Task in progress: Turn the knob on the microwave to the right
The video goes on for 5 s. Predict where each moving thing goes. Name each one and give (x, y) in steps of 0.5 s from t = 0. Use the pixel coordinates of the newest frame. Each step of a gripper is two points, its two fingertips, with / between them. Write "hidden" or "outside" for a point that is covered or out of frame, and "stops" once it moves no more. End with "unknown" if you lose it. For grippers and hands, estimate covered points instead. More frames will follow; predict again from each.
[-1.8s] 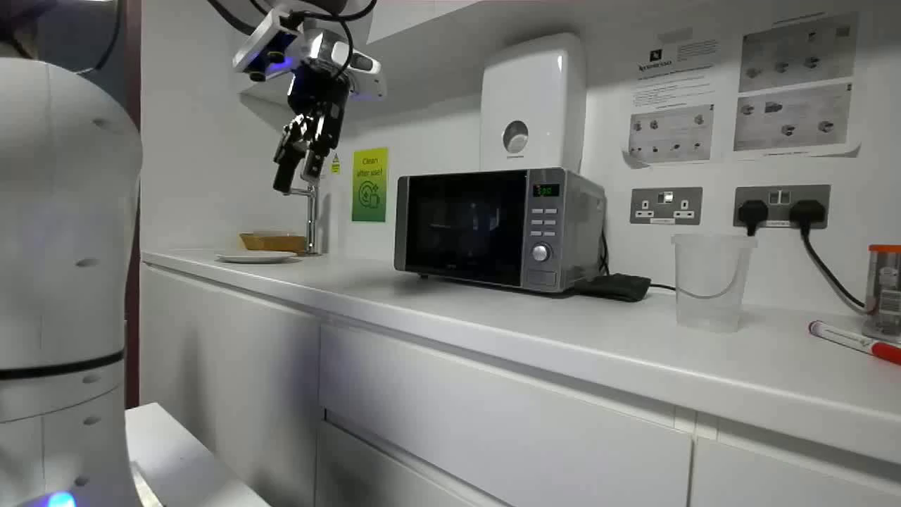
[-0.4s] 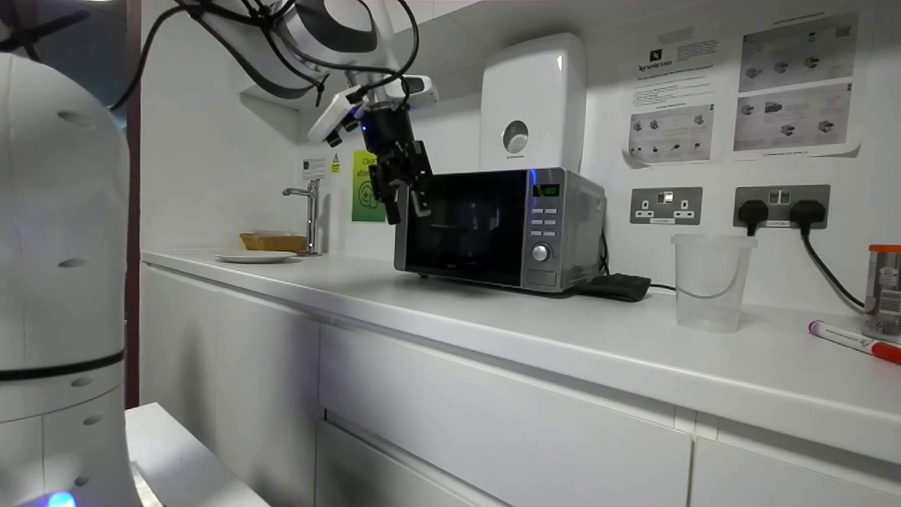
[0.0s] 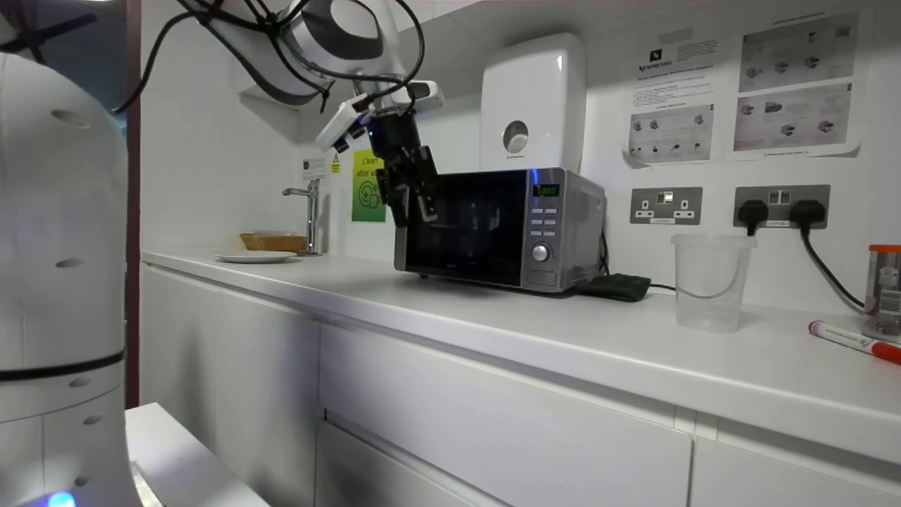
gripper: (432, 220)/(405, 228) (455, 221)/(427, 228) (495, 240)/(465, 249) (497, 256)/(469, 259) (497, 258)/(469, 260) (508, 261)/(480, 264) (528, 268)/(500, 266) (538, 268)/(509, 264) (547, 263)/(520, 258) (549, 264)/(526, 259) (552, 263)/(528, 257)

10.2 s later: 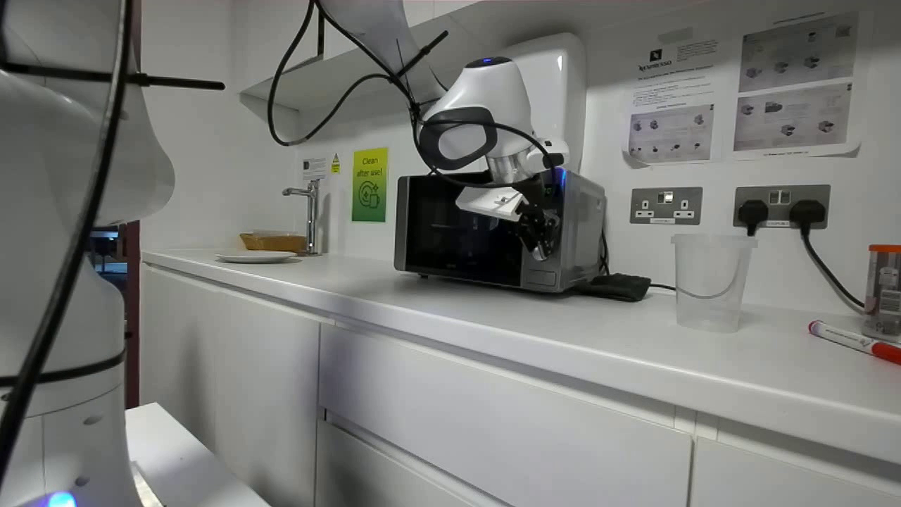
gripper: (546, 256)/(533, 252) (545, 258)/(534, 251) (543, 259)/(534, 251) (540, 258)/(533, 251) (538, 259)/(532, 251) (589, 271)/(584, 263) (606, 280)/(598, 265) (606, 279)/(598, 264) (608, 275)/(597, 255) (602, 248)/(591, 235) (577, 248)/(563, 240)

